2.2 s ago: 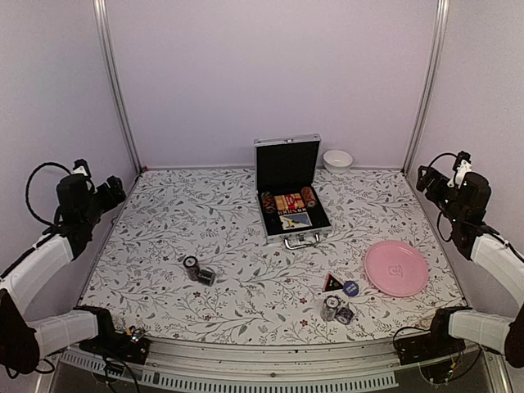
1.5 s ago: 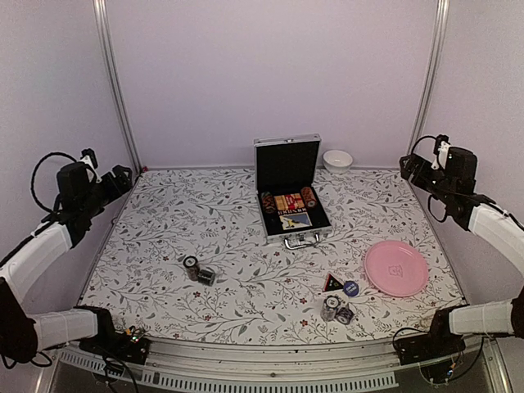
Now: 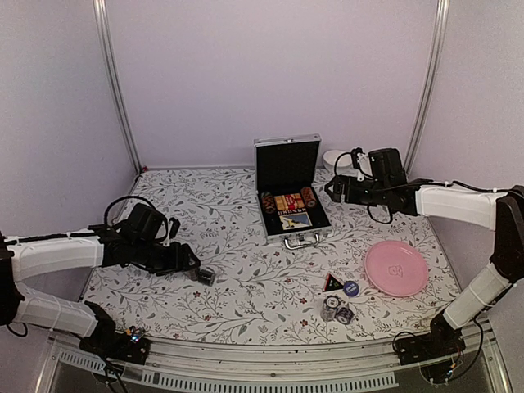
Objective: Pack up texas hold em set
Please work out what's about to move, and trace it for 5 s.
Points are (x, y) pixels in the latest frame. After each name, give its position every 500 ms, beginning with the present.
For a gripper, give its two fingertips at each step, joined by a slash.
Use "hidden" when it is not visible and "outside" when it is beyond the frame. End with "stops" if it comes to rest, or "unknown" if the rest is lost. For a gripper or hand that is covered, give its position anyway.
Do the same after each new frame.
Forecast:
red and black chip stack: (192, 268) (192, 268) (192, 268) (204, 258) (240, 225) (262, 218) (263, 214) (261, 213) (259, 212) (258, 212) (266, 209)
robot's left gripper: (183, 268)/(200, 264) (188, 264)/(200, 263) (187, 266)/(203, 265) (188, 263)/(200, 262) (227, 222)/(237, 228) (253, 212)/(262, 221) (254, 209)/(263, 219) (252, 209)/(263, 219) (250, 210)/(261, 220) (247, 208)/(258, 218) (238, 203)/(262, 222)
robot's right gripper: (325, 188)/(351, 191) (328, 184)/(354, 187) (329, 186)/(355, 189) (324, 183)/(350, 186) (273, 181)/(292, 184) (246, 206)/(265, 207) (248, 207)/(271, 206) (244, 209)/(264, 210) (244, 209)/(262, 211) (243, 212)/(259, 214) (250, 213)/(265, 214)

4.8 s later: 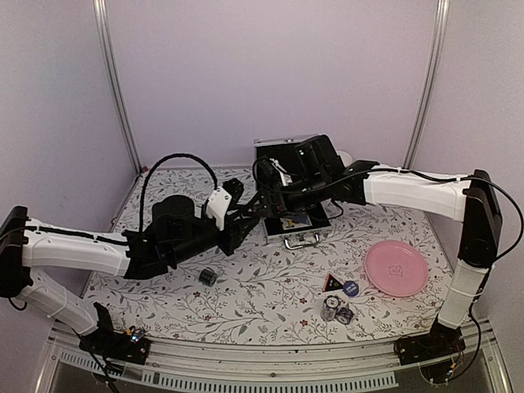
red and black chip stack: (257, 212) (277, 205) (274, 210) (273, 215) (273, 217) stops
robot's left gripper: (246, 209)/(257, 219) (224, 195)/(250, 208) (216, 205)/(239, 210) (220, 210)/(240, 216) (220, 212)/(240, 217) (224, 218)/(244, 223) (223, 216)/(244, 221) (187, 199)/(213, 204) (177, 211)/(203, 220) stops
robot's right gripper: (244, 213)/(258, 215) (271, 206)/(290, 206) (276, 215)/(296, 215) (268, 222)/(282, 212) (271, 226)/(280, 213) (270, 227)/(278, 213) (269, 229)/(279, 211) (276, 207)/(290, 194) (274, 223)/(292, 216) (276, 230)/(294, 224) (276, 229)/(294, 224)

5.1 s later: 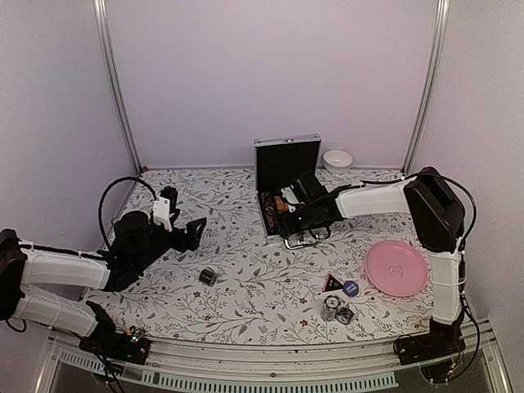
short dark chip stack: (208, 277) (208, 277) (208, 277) (208, 277) (208, 277) (208, 277) (208, 277) hidden hidden (244, 244) (255, 240)
robot's left gripper: (179, 211)/(205, 220) (179, 211)/(205, 220) (180, 211)/(205, 220) (180, 211)/(205, 220) (194, 212)/(220, 223) (203, 252)/(229, 258) (200, 271)/(219, 275) (203, 275)/(217, 279) (205, 276)/(216, 280) (245, 234)/(253, 242) (264, 232)/(272, 242)
robot's right gripper: (275, 228)/(293, 223) (273, 225)/(291, 220) (271, 222)/(289, 217) (269, 219)/(288, 215) (284, 215)/(309, 209) (303, 210)/(328, 207) (304, 209)/(329, 207) (303, 208)/(328, 206) (301, 209)/(325, 207) (285, 203)/(302, 206) (271, 226)/(284, 232)

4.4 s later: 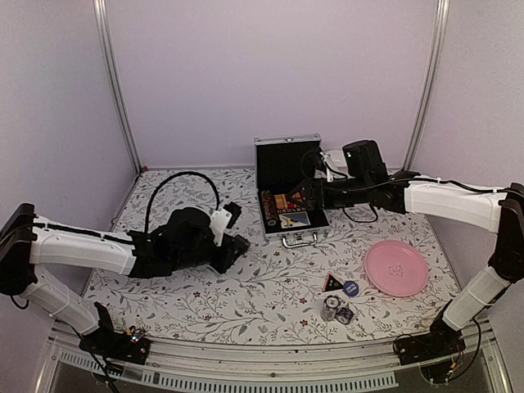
short dark chip stack: (242, 245) (253, 241) (264, 236) (267, 235) (267, 234) (268, 232) (273, 224) (271, 220) (272, 223) stops
robot's left gripper: (235, 242)/(245, 249) (262, 229)/(270, 239) (264, 231)/(272, 242) (264, 233)/(272, 244) (264, 233)/(272, 244) (263, 232)/(272, 244) (220, 208)/(245, 225) (177, 202)/(203, 210) stops
robot's right gripper: (288, 198)/(306, 199) (274, 226)/(287, 232) (263, 226)/(273, 231) (261, 232)/(270, 234) (261, 237)/(268, 238) (262, 238)/(267, 239) (268, 226)/(278, 227) (266, 216)/(277, 218) (270, 221)/(281, 223) stops

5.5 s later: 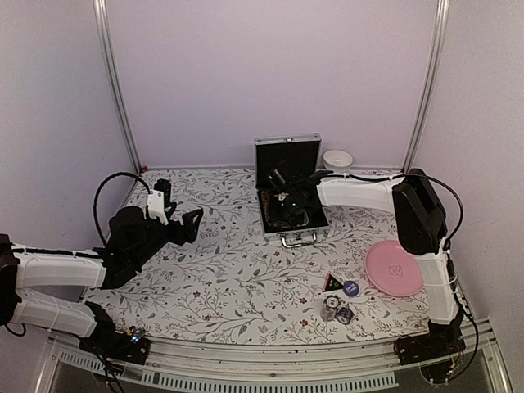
robot's left gripper: (176, 205)/(202, 211) (177, 205)/(202, 212) (177, 206)/(203, 212) (177, 206)/(203, 212) (177, 206)/(203, 213) (177, 207)/(203, 213) (230, 231)/(251, 252) (304, 257)/(313, 287) (331, 286)/(333, 314) (333, 298)/(333, 316) (333, 299)/(333, 319)
robot's right gripper: (270, 218)/(281, 221) (269, 222)/(279, 225) (266, 220)/(283, 224) (274, 219)/(285, 220) (269, 220)/(279, 222) (268, 220)/(282, 222) (320, 189)/(341, 195) (337, 189)/(358, 196) (344, 184)/(364, 193) (345, 189)/(365, 198) (345, 187)/(364, 197)

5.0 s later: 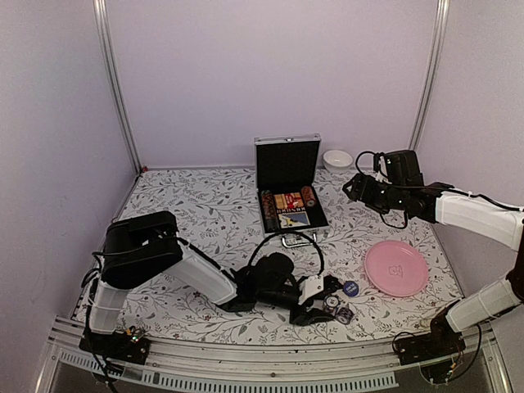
purple and white chip stack: (330, 308) (310, 285) (290, 263) (279, 240) (278, 238) (277, 235) (284, 227) (295, 215) (306, 203) (310, 203) (311, 206)
robot's left gripper: (333, 299)/(333, 318) (336, 300)/(336, 314) (298, 257)/(302, 270) (282, 230)/(290, 243) (277, 226)/(285, 239) (275, 224)/(284, 237) (274, 223)/(283, 236) (267, 209)/(289, 239) (245, 204)/(270, 232) (211, 204)/(236, 224) (199, 213)/(225, 231)
robot's right gripper: (345, 187)/(364, 197) (344, 187)/(363, 198) (339, 188)/(357, 199) (280, 222)/(296, 230) (274, 229)/(289, 239) (271, 231)/(283, 240) (268, 230)/(277, 240) (269, 226)/(278, 237) (303, 206)/(322, 212) (317, 195)/(339, 198) (308, 206)/(329, 207)

